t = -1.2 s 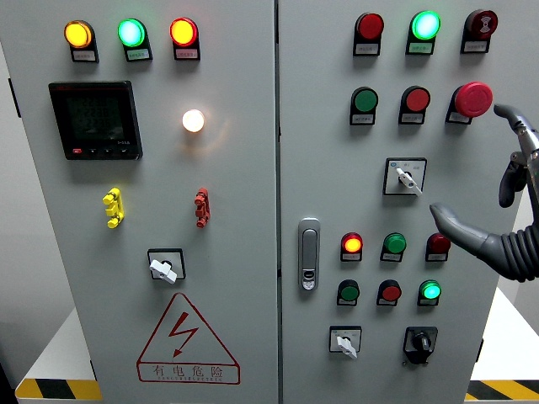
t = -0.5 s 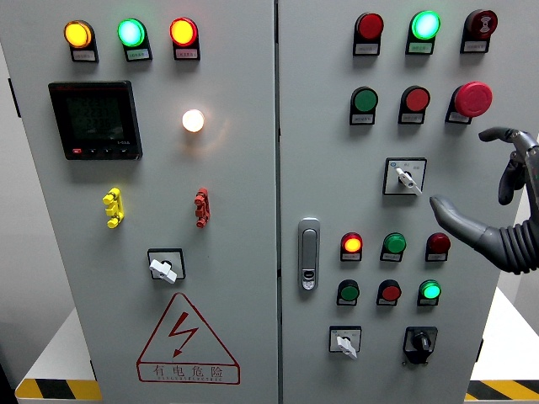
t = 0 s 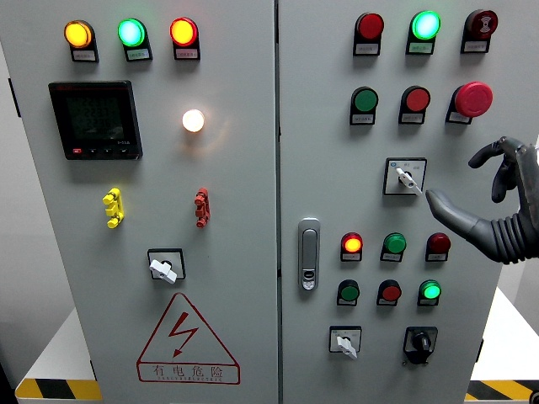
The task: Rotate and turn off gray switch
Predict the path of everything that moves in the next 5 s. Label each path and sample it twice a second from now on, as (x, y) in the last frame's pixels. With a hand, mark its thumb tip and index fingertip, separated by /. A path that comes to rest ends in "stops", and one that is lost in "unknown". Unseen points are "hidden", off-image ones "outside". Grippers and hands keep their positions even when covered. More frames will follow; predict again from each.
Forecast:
gray five-fingered robot hand: (429, 194)/(472, 164) (417, 192)/(458, 174) (400, 194)/(440, 179) (393, 196)/(433, 183) (390, 195)/(429, 184) (386, 194)/(425, 184) (382, 194)/(422, 186) (380, 194)/(420, 189) (380, 193)/(422, 190) (379, 190)/(420, 190) (382, 184)/(418, 188)

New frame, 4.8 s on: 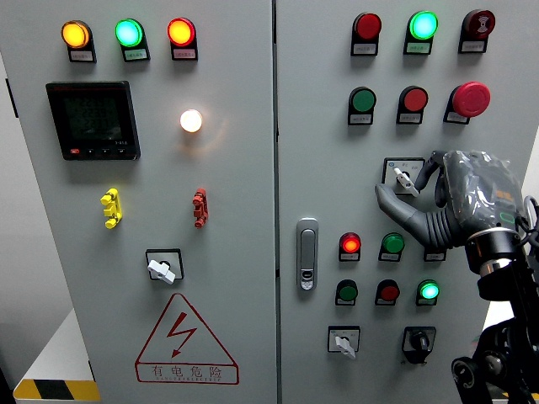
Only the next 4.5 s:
gray five-fingered robot hand: (378, 187)/(418, 188) (388, 180)/(418, 188) (394, 176)/(418, 189) (396, 173)/(416, 189) (402, 171)/(417, 191) (408, 168)/(420, 186) (417, 169)/(424, 179) (428, 180)/(435, 174) (453, 207)/(474, 159) (461, 228)/(513, 140)

